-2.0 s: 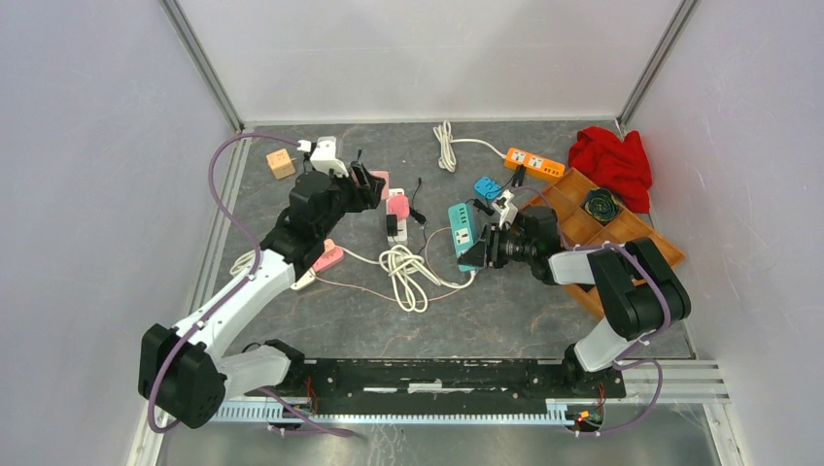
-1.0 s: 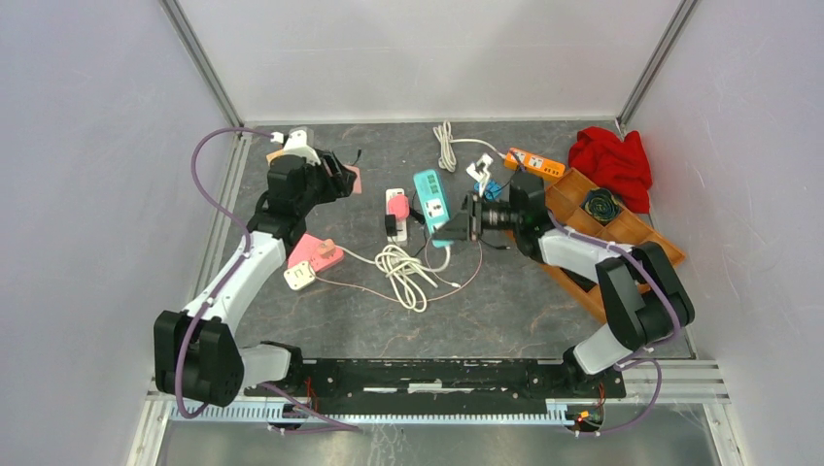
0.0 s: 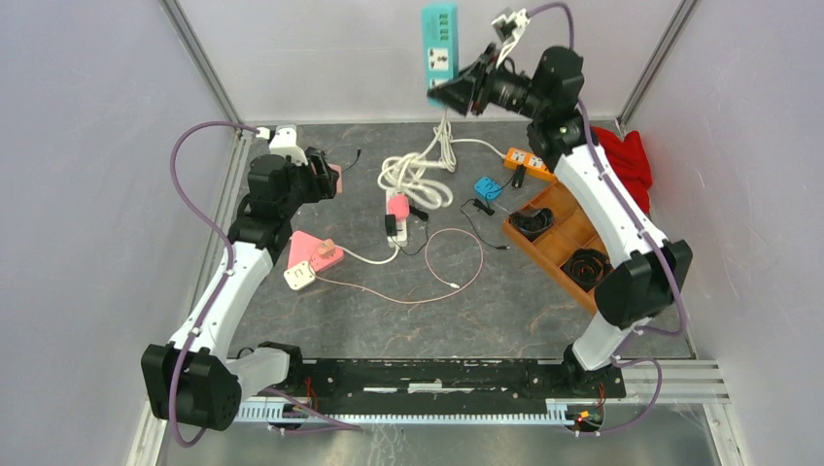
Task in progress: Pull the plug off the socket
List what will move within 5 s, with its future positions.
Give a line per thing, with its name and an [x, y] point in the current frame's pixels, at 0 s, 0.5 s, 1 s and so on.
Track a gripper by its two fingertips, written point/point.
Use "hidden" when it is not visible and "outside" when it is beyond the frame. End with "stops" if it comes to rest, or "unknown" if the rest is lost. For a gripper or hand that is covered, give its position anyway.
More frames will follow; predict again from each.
teal power strip: [440, 55] [450, 88] [451, 122] [455, 145] [463, 149] stops
pink cube adapter: [330, 179] [330, 179] [330, 179] [330, 179] [331, 180] [335, 185] [333, 187] [321, 185] [314, 182] stops
robot's left gripper: [312, 174]/[336, 173] [311, 174]/[335, 172] [311, 173]/[335, 171] [311, 173]/[335, 172] [311, 174]/[335, 172] [315, 176]/[339, 175] [320, 184]/[342, 182] [310, 180]/[327, 172] [305, 182]/[319, 171] stops
robot's right gripper: [430, 90]/[436, 83] [443, 111]/[451, 108] [467, 155]/[475, 154] [465, 167]/[481, 162] [500, 152]/[520, 143] [493, 203]/[504, 186] [495, 228]/[504, 208] [496, 233]/[504, 212] stops

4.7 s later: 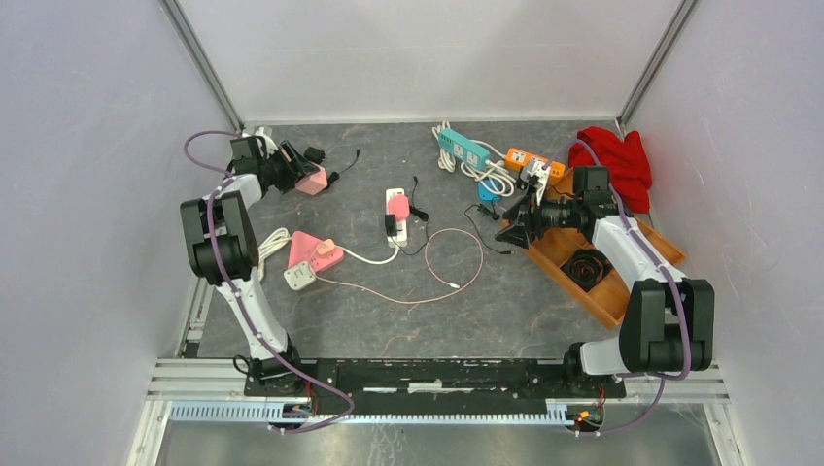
pink cube adapter: [312, 182] [309, 183] [306, 184] [301, 186] [295, 188] stops
robot's left gripper: [305, 180]/[318, 169] [302, 181]/[315, 170] [296, 186]/[316, 169] [276, 179]/[300, 163] [261, 169]/[289, 154] [249, 148]/[284, 136] [313, 137]/[344, 134] [394, 173]/[423, 180] [386, 190]/[413, 198] [394, 198]/[407, 201] [386, 209]/[402, 212]

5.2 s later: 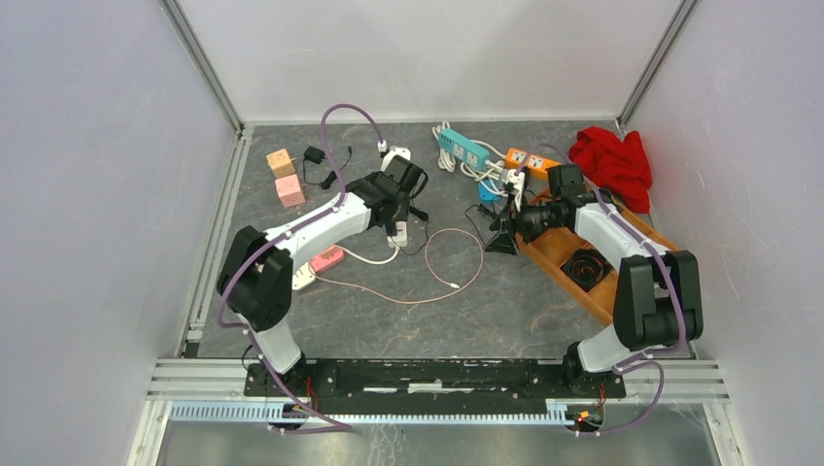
white power strip: [397, 216] [397, 216] [398, 218] [400, 219] [420, 227] [438, 237] [448, 240] [454, 241] [458, 241] [460, 235] [466, 231]
black plug adapter: [391, 225] [391, 225] [393, 227] [395, 228] [407, 232] [423, 238] [431, 241] [436, 242] [439, 243] [441, 242] [446, 240]
flat pink plug: hidden hidden hidden hidden [425, 217] [442, 227] [450, 228] [454, 228] [457, 228] stops
pink triangular power strip: [313, 254] [313, 254] [313, 254] [313, 254] [317, 258] [327, 265] [331, 269] stops
thin pink cable: [422, 273] [422, 273] [422, 273] [422, 273] [426, 280] [435, 296] [432, 296] [422, 291] stops
robot's left gripper: [382, 209]/[398, 211] [383, 217]/[400, 220] [386, 224]/[400, 226] [389, 225]/[400, 227] [403, 230]/[412, 232] [420, 236]/[429, 239] [429, 240]/[438, 242] [436, 243]/[444, 243] [439, 246]/[447, 246] stops
robot's right gripper: [484, 248]/[490, 228] [482, 250]/[487, 230] [482, 251]/[487, 230] [482, 250]/[487, 230] [474, 252]/[480, 234] [462, 257]/[470, 250] [452, 250]/[461, 252] [446, 259]/[458, 263] [445, 261]/[457, 266] [451, 259]/[457, 262] [458, 258]/[463, 261]

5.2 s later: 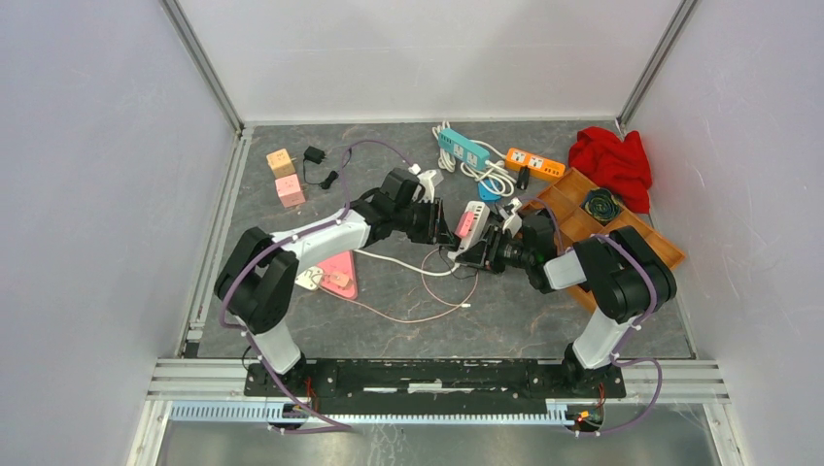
black plug adapter: [448, 239] [449, 234] [442, 217] [433, 204] [422, 198] [394, 179] [360, 160] [326, 152] [310, 166] [313, 176] [313, 188]
robot's left gripper: [447, 242]/[455, 243] [447, 235]/[455, 238] [442, 213]/[447, 217] [434, 204]/[436, 212] [425, 197]/[427, 206] [398, 177]/[401, 186] [358, 153]/[366, 161] [309, 148]/[320, 149] [309, 163]/[319, 162] [312, 179]/[322, 177] [311, 192]/[321, 192]

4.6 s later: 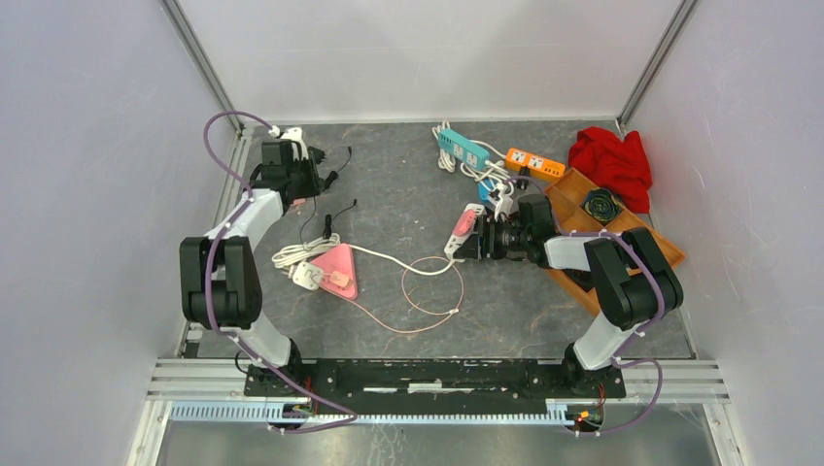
black plug adapter: [313, 183] [313, 190] [313, 150] [320, 129] [331, 161] [332, 162] [332, 162] hidden hidden [332, 162] [332, 162]
robot's left gripper: [313, 186]/[322, 185] [313, 195]/[322, 195] [310, 145]/[320, 146] [322, 130]/[331, 130] [332, 166]/[341, 166] [320, 163]/[340, 162] [309, 133]/[334, 132] [374, 157]/[396, 159] [378, 179]/[401, 183] [398, 187]/[420, 196] [388, 170]/[420, 190]
robot's right gripper: [455, 254]/[469, 253] [454, 254]/[469, 252] [454, 253]/[469, 252] [454, 253]/[468, 251] [454, 253]/[468, 251] [454, 253]/[468, 251] [454, 254]/[468, 251] [455, 254]/[469, 251] [467, 242]/[483, 234] [481, 234]/[494, 219] [510, 208]/[534, 176]

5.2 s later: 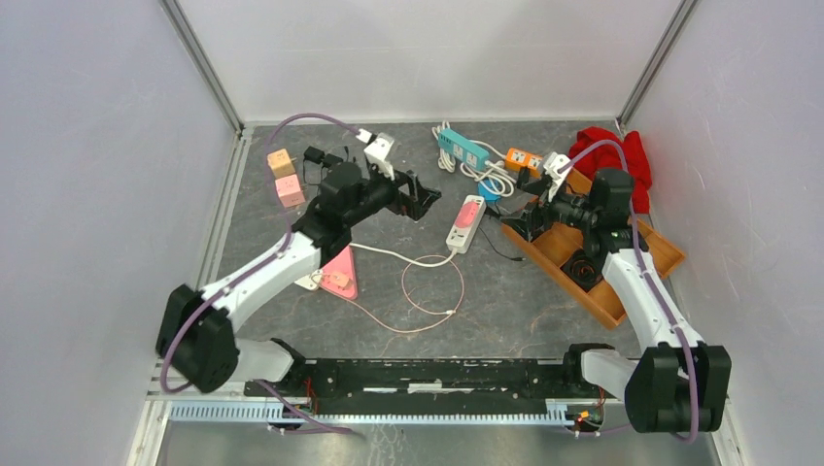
flat pink plug: [467, 214] [467, 214] [467, 214] hidden hidden hidden [449, 203] [446, 204] [457, 209] stops
robot's left gripper: [412, 177]/[440, 192] [447, 191]/[479, 201] [455, 203]/[481, 215] [454, 210]/[474, 220] [457, 211]/[464, 214] [450, 212]/[455, 214] [444, 205]/[450, 206] [442, 209]/[448, 209] [457, 215]/[463, 216] stops
robot's right gripper: [502, 216]/[522, 187] [506, 215]/[527, 189] [509, 217]/[530, 194] [508, 218]/[528, 195] [505, 220]/[524, 199] [498, 224]/[513, 207] [475, 239]/[487, 230] [462, 245]/[475, 241] [460, 241]/[472, 238] [462, 242]/[471, 240] [463, 243]/[467, 242]

